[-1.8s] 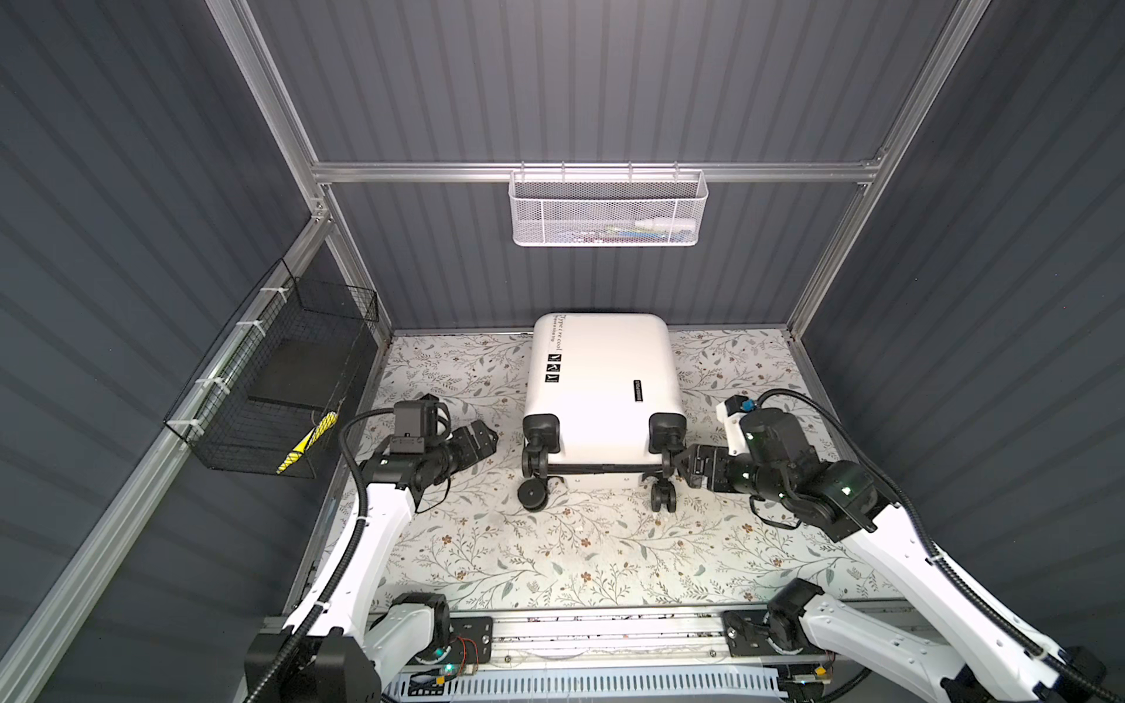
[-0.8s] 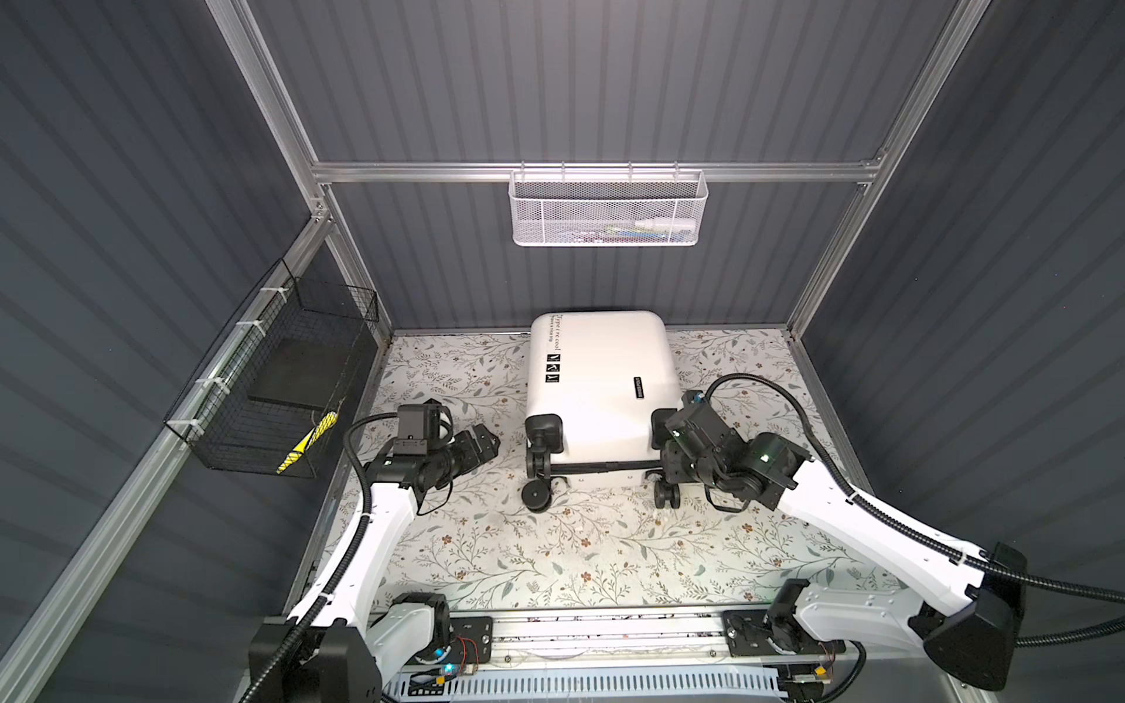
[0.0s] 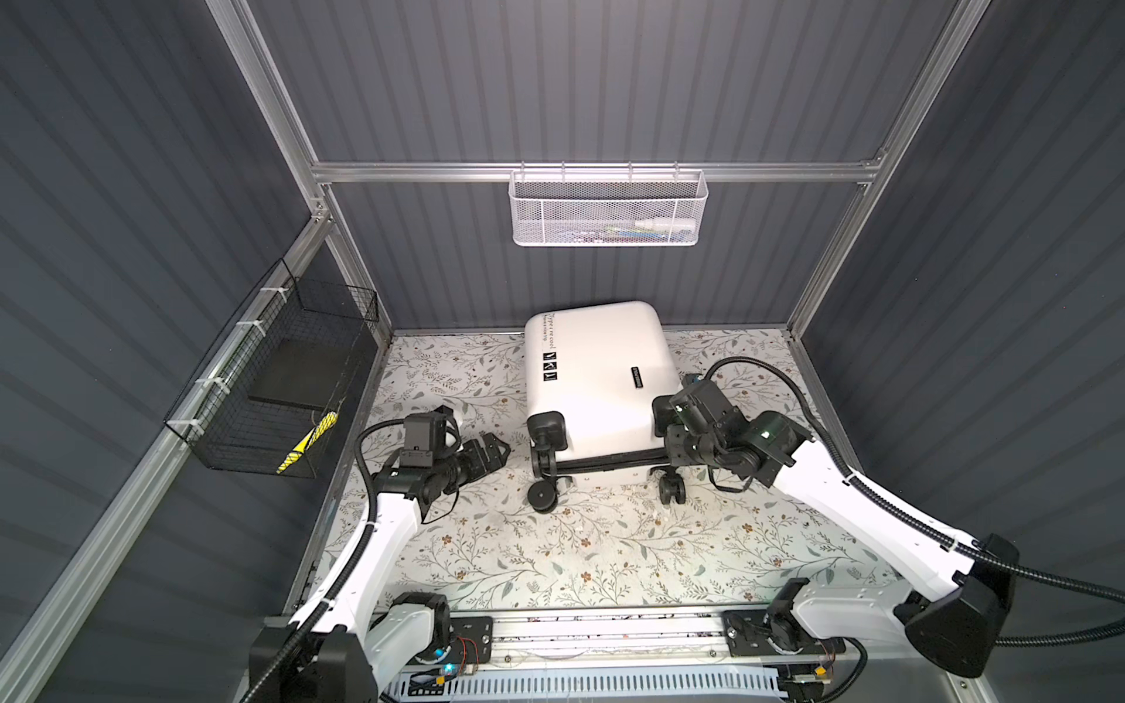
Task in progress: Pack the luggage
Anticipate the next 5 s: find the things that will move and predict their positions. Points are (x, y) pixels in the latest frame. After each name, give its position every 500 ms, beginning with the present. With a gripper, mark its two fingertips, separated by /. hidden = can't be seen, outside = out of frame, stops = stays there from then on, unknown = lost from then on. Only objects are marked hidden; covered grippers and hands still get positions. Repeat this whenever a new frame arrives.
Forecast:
robot's left gripper: (474, 468)/(509, 449) (481, 483)/(513, 471) (501, 483)/(529, 480) (507, 481)/(535, 485) (515, 472)/(540, 480) (524, 467)/(544, 476) (525, 465)/(543, 474) (533, 467)/(543, 473) (532, 464)/(536, 466) (521, 466)/(539, 474) (529, 469)/(544, 476)

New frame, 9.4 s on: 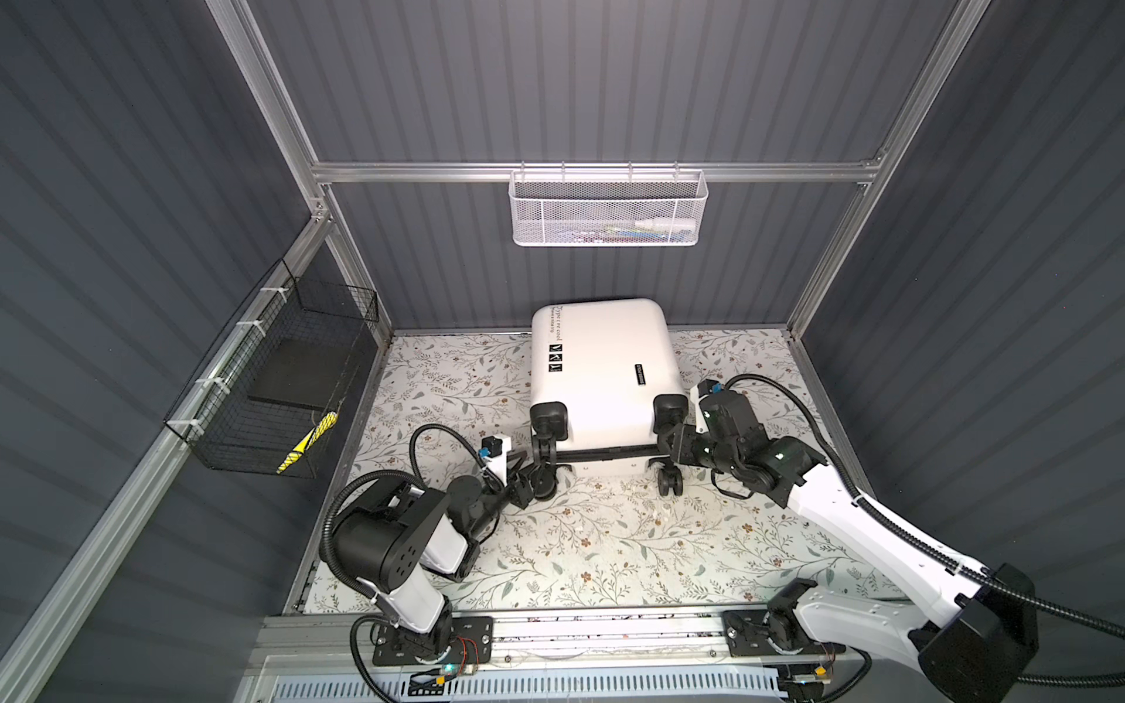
robot's left gripper: (526, 453)/(543, 460) (531, 449)/(546, 457) (539, 450)/(548, 456) (540, 451)/(543, 453) (540, 450)/(540, 450) (544, 463)/(545, 463) (531, 465)/(538, 466) (542, 470)/(549, 472) (540, 468)/(552, 471) stops

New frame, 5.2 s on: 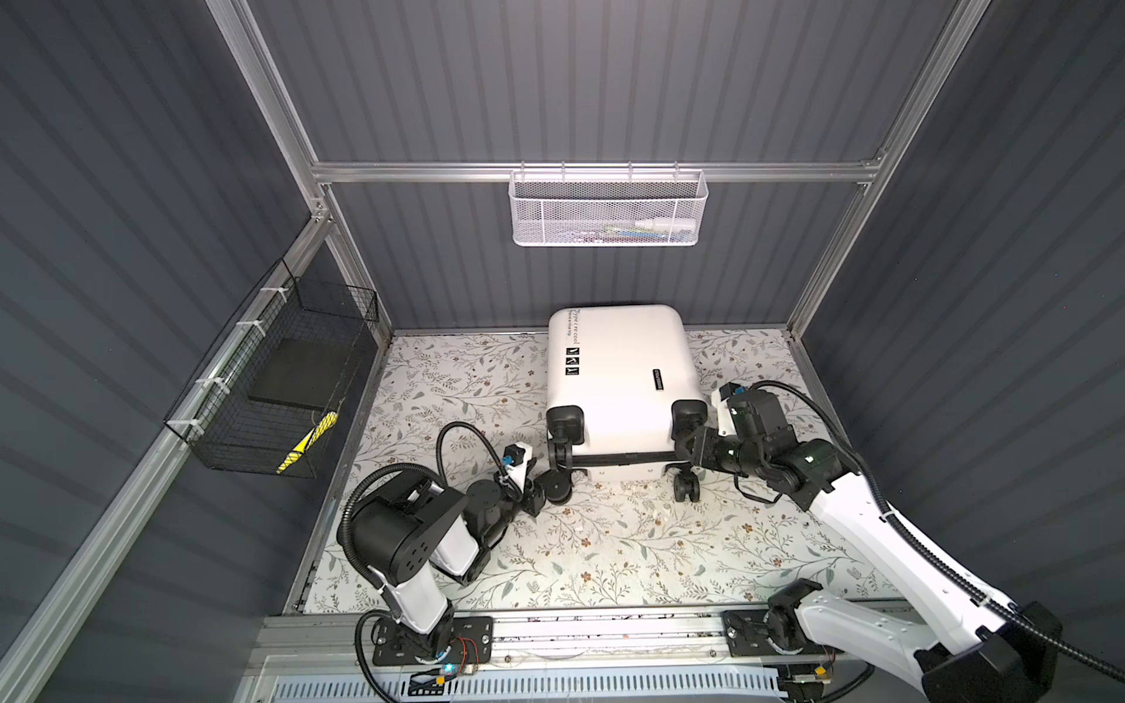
robot's left gripper: (537, 460)/(554, 469) (534, 452)/(551, 460) (533, 450)/(548, 457) (540, 454)/(553, 462) (546, 455)/(551, 459) (549, 458)/(550, 458) (547, 464)/(548, 464) (548, 471)/(549, 471) (561, 478)/(562, 479) (583, 478)/(583, 479) (608, 477)/(608, 478)

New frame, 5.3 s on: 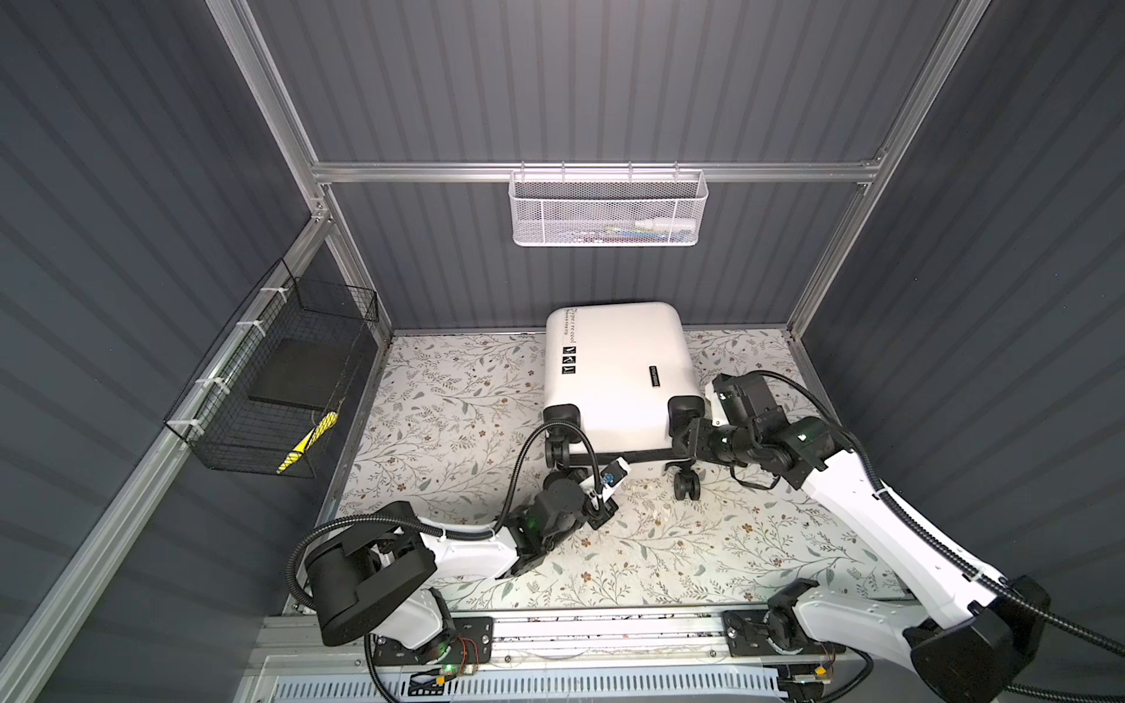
robot's left gripper: (619, 475)/(620, 476) (645, 475)/(646, 475) (671, 472)/(672, 473) (675, 475)/(676, 475) (674, 485)/(674, 485) (669, 488)/(669, 488) (668, 490)/(668, 490) (662, 490)/(662, 490) (666, 485)/(666, 486) (663, 494)/(674, 508) (651, 498)/(667, 525)
robot's right gripper: (678, 439)/(696, 443) (678, 443)/(696, 447) (678, 442)/(695, 446) (675, 436)/(697, 443) (722, 439)/(743, 453) (704, 479)/(718, 493) (680, 485)/(691, 495) (661, 487)/(670, 495) (648, 485)/(657, 492) (648, 485)/(659, 494) (668, 486)/(688, 499)

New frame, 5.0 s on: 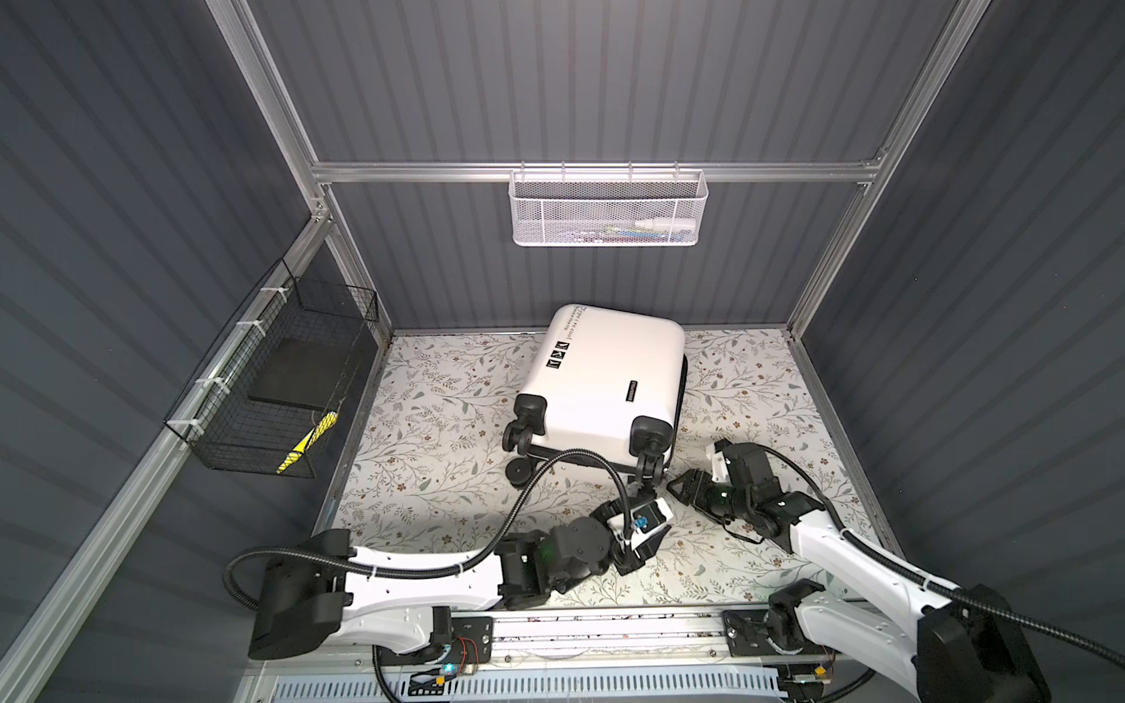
robot's left gripper: (651, 498)/(667, 525) (634, 447)/(672, 478) (611, 451)/(659, 470) (614, 447)/(664, 464) (626, 448)/(674, 466) (632, 458)/(667, 471) (641, 461)/(661, 469) stops
robot's right gripper: (668, 486)/(688, 499) (689, 473)/(717, 486) (692, 478)/(723, 489) (688, 482)/(717, 492) (685, 483)/(714, 492) (681, 481)/(707, 487) (667, 484)/(691, 484) (658, 477)/(675, 477) (653, 479)/(665, 478) stops

